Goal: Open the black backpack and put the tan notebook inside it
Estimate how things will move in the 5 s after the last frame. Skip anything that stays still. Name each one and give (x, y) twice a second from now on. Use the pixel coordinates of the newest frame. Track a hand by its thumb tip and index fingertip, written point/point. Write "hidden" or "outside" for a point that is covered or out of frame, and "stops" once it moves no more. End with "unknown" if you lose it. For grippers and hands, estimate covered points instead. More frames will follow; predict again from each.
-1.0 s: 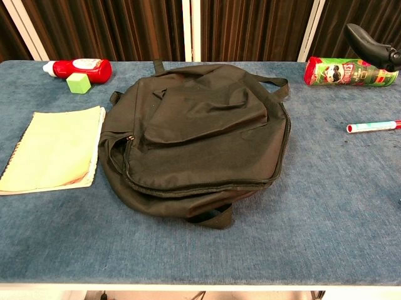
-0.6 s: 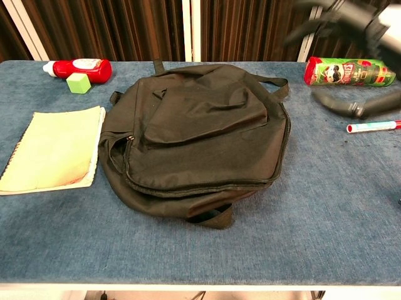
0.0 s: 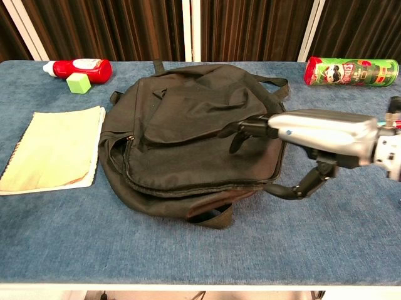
black backpack: (194, 141) (194, 141) (194, 139) (194, 136) (195, 139) (195, 131) (195, 128) (195, 128) (195, 125) stops
tan spiral notebook: (55, 151) (55, 151) (55, 151) (55, 151) (55, 151) (55, 151) (56, 150) (58, 148) (82, 139) (83, 130) (82, 130)
left robot hand: outside outside outside outside outside outside (0, 182)/(28, 135) (2, 181)/(34, 133) (38, 171)/(64, 127) (42, 146)/(58, 115) (45, 148)/(53, 126)
right robot hand: (264, 187)/(232, 152) (230, 181)/(206, 151) (209, 154)/(199, 127) (201, 135)/(196, 108) (203, 122)/(196, 98) (219, 75)/(217, 55) (218, 64)/(221, 47) (213, 65)/(217, 48) (217, 58)/(220, 43) stops

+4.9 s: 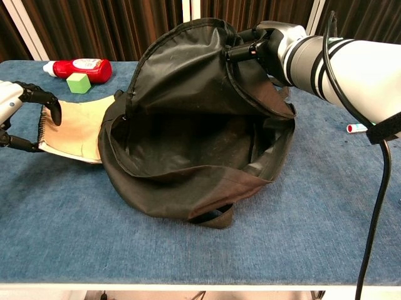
black backpack: (195, 125) (195, 122) (194, 116) (193, 113) (193, 110) (192, 109) (191, 109) (190, 108) (191, 110) (193, 133) (192, 141)
tan spiral notebook: (83, 131) (67, 121) (33, 100) (49, 106) (95, 87) (160, 125) (197, 122) (189, 120) (181, 127) (182, 133) hidden
left robot hand: (45, 149)/(58, 124) (46, 146)/(40, 131) outside outside (36, 110)/(13, 80) (91, 147)/(81, 121) (153, 136)/(144, 120) (165, 134)/(155, 115) (144, 134)/(153, 87) (39, 130)/(36, 86) outside
right robot hand: (218, 56)/(221, 41) (219, 49)/(222, 36) (211, 33)/(215, 21) (201, 20)/(206, 8) (193, 12)/(198, 1) (184, 6)/(189, 0) (175, 5)/(181, 0) (172, 4)/(179, 0) (180, 10)/(185, 0) (184, 74)/(175, 43) (247, 113)/(225, 39)

